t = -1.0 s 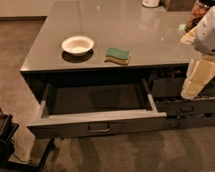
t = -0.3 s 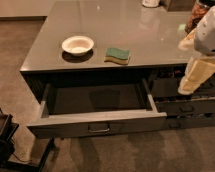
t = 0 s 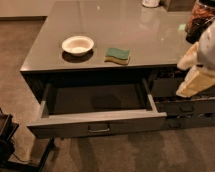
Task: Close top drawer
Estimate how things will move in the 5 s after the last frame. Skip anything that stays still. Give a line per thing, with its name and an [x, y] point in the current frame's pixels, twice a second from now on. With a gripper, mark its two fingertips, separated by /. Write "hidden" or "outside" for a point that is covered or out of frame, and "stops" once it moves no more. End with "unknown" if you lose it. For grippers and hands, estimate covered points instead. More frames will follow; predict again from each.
robot gripper with yellow fingers: [178, 66]/[178, 94] [176, 95]/[175, 107] [176, 108]/[174, 116] [171, 112]/[169, 119] [159, 128]/[157, 133] [152, 144]/[151, 148] [152, 143]/[151, 147] [149, 141]/[148, 145] [144, 136]/[143, 140] [140, 132]/[139, 136] [137, 130]/[135, 134]

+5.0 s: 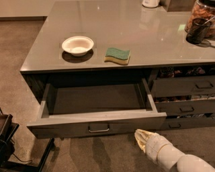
dark gray drawer with metal handle: [97, 108] [97, 108] [97, 108] [96, 104] [96, 100] [96, 96] [96, 92] [96, 89] [96, 88] [95, 86] [95, 86]
robot gripper with yellow fingers: [137, 130]/[135, 134] [133, 128]/[131, 131] [130, 125]/[128, 128] [129, 120]/[127, 123] [128, 114]/[126, 117] [125, 108]/[123, 111] [122, 103]/[120, 106] [119, 99]/[117, 102] [116, 97]/[115, 100] [114, 94]/[112, 98] [114, 95]/[112, 98]

